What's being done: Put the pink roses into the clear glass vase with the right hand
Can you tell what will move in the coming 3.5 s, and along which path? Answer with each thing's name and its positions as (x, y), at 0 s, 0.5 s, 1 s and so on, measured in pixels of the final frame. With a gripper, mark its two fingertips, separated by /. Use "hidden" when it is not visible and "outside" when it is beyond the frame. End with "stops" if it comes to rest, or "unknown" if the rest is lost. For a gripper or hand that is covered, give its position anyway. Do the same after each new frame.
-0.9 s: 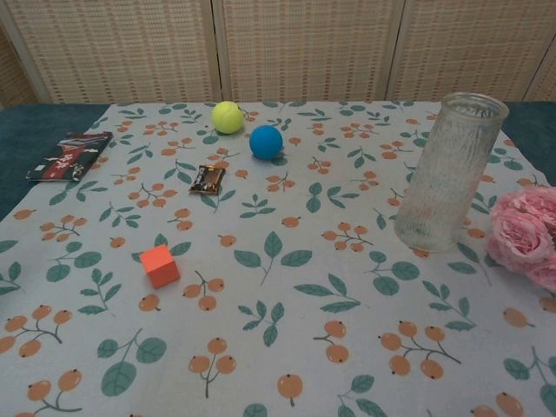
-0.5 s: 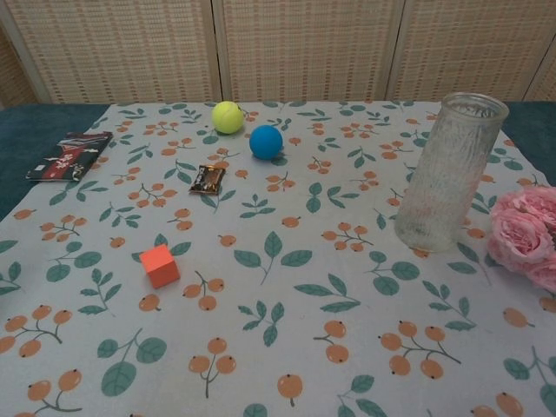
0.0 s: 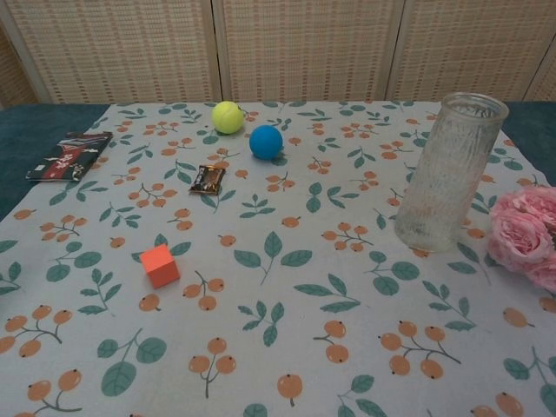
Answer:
pink rose bouquet: (530, 237) (529, 237) (541, 226) (549, 180) (536, 88) (513, 28) (506, 42) (485, 54)
black robot gripper: outside outside outside outside outside outside (525, 57)/(521, 49) (525, 100)/(532, 76)

